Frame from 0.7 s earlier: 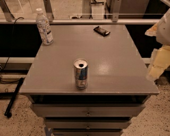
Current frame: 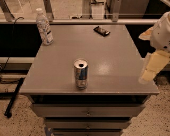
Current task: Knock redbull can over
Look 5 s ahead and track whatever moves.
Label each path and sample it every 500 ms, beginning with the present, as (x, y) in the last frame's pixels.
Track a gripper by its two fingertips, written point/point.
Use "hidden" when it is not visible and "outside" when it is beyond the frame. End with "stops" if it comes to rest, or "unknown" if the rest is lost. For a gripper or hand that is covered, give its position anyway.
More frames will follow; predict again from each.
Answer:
blue and silver Red Bull can: (81, 74) (81, 74) (81, 74) (81, 73) (82, 73) (85, 70) (94, 64) (103, 57) (108, 56) (109, 57) (108, 58)
robot gripper: (142, 82)/(139, 37) (119, 87)/(119, 45) (96, 91)/(99, 53) (87, 86)/(91, 56) (77, 81)/(82, 59) (74, 75)/(80, 59) (84, 68)/(89, 54) (94, 62)/(99, 48) (99, 60)/(103, 47) (99, 62)/(103, 49) (96, 64)/(100, 52)

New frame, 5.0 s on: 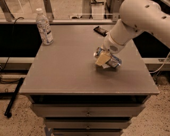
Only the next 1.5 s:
blue and silver Red Bull can: (108, 58) (98, 59) (94, 60) (93, 61)
robot gripper: (96, 64)/(100, 52) (92, 68)/(95, 45) (98, 69)/(100, 41) (109, 69)/(110, 38)

